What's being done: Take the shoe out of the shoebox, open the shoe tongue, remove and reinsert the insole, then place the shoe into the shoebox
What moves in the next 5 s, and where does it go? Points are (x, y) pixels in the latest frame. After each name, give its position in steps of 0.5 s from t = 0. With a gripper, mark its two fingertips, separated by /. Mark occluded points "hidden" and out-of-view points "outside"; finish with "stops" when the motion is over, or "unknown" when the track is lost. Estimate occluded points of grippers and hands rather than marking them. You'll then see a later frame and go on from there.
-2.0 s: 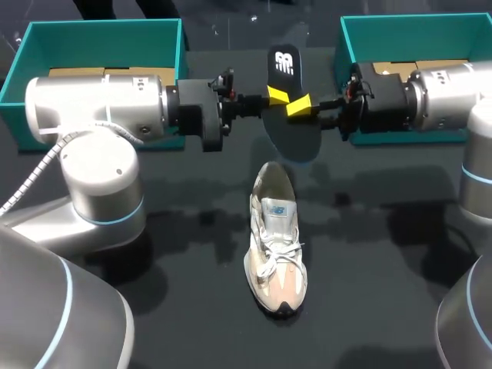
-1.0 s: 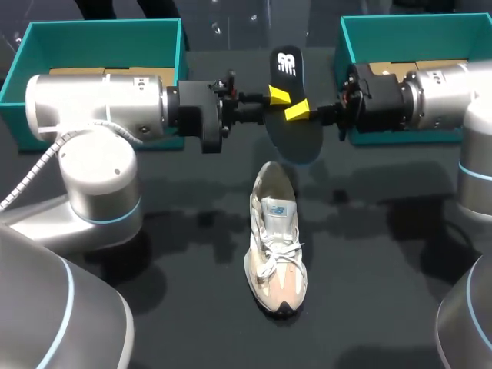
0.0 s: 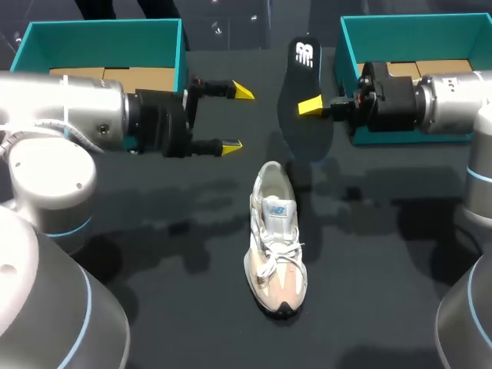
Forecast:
black insole: (304, 104) (314, 106) (314, 106) (315, 106) (313, 108) (309, 110) (298, 115) (290, 121) (286, 124) (284, 126) (283, 128)
robot's left gripper: (252, 100)/(242, 142) (233, 109)/(219, 154) (229, 115)/(214, 160) (224, 132)/(209, 174) (222, 144)/(209, 184) (224, 159)/(218, 195) (227, 165)/(222, 200) (235, 176)/(229, 209) (240, 178)/(233, 210) (245, 181)/(237, 214) (247, 183)/(239, 215)
robot's right gripper: (297, 110)/(297, 111) (308, 111)/(307, 113) (306, 113)/(306, 114) (308, 116)/(308, 117) (308, 114)/(308, 115) (299, 119)/(299, 120) (291, 127)/(290, 127) (282, 133)/(282, 133) (278, 137)/(278, 137) (276, 139)/(276, 139) (276, 141)/(275, 141)

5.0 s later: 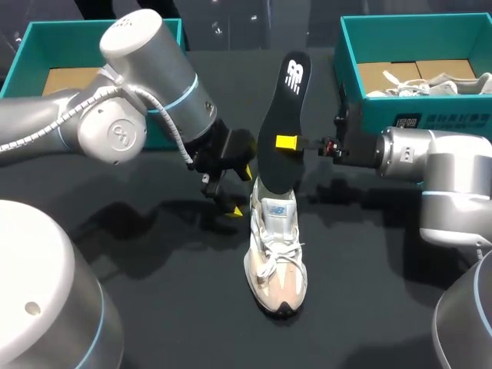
black insole: (283, 128) (278, 123) (278, 127) (278, 131) (277, 136) (275, 148) (273, 162) (273, 175) (273, 180) stops
robot's right gripper: (276, 141)/(275, 141) (271, 139)/(271, 138) (271, 140)/(270, 139) (269, 145)/(269, 144) (270, 156)/(270, 155) (267, 167)/(267, 166) (267, 181)/(267, 180) (268, 199)/(268, 198) (268, 201)/(267, 200) (265, 194)/(265, 191) (264, 177)/(264, 174)

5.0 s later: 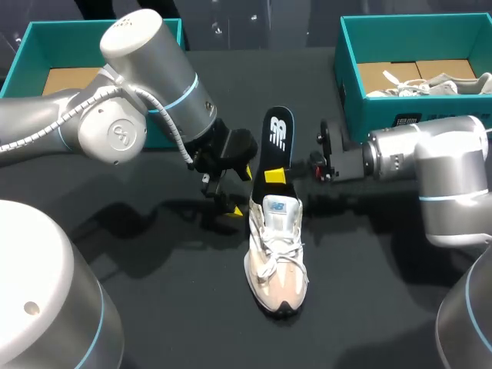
black insole: (274, 179) (274, 180) (274, 195) (274, 211) (275, 211) (277, 214) (277, 229) (276, 229) (277, 233) (277, 236) (277, 238)
robot's right gripper: (264, 177)/(264, 174) (264, 165)/(264, 165) (265, 188)/(265, 187) (263, 199)/(263, 198) (263, 182)/(263, 179) (267, 174)/(267, 173) (264, 195)/(264, 195) (261, 196)/(261, 193) (273, 180)/(273, 178) (260, 196)/(260, 196) (264, 182)/(265, 178)

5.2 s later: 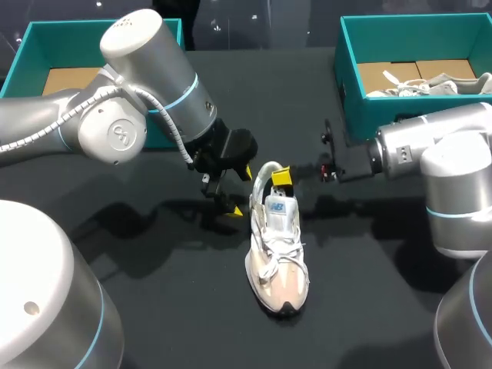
robot's left gripper: (247, 183)/(239, 215) (247, 183)/(239, 215) (247, 177)/(239, 210) (233, 168)/(223, 201) (211, 155)/(198, 189) (181, 132)/(163, 164) (158, 113)/(134, 144) (154, 111)/(129, 142) (142, 98)/(114, 126) stops
robot's right gripper: (271, 180)/(272, 178) (263, 190)/(263, 189) (272, 183)/(274, 180) (299, 182)/(302, 180) (327, 173)/(331, 173) (345, 166)/(348, 166) (333, 160)/(333, 160) (315, 159)/(315, 159) (284, 164)/(284, 164) (275, 173)/(275, 173) (267, 183)/(268, 183)

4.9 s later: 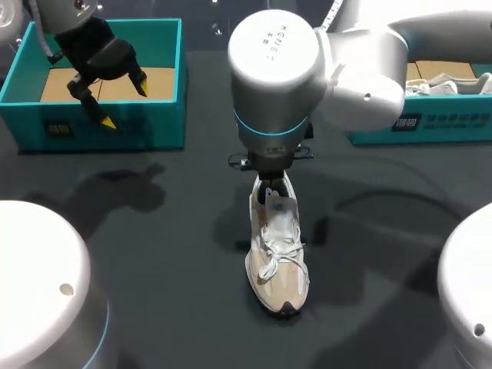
robot's right gripper: (269, 179)/(269, 179) (268, 193)/(268, 193) (267, 192)/(267, 192) (267, 199)/(267, 199) (270, 196)/(270, 196) (277, 201)/(277, 201) (266, 202)/(266, 202) (266, 207)/(266, 207) (270, 205)/(270, 205) (268, 206)/(273, 204) (263, 211)/(279, 207)

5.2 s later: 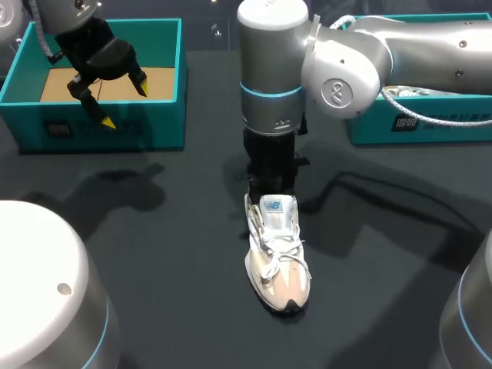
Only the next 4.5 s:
robot's right gripper: (261, 212)/(280, 207) (253, 214)/(285, 207) (253, 215)/(293, 207) (254, 214)/(291, 207) (261, 217)/(294, 211) (256, 221)/(299, 214) (262, 229)/(301, 224) (274, 245)/(298, 243) (279, 232)/(287, 230) (275, 216)/(285, 214)

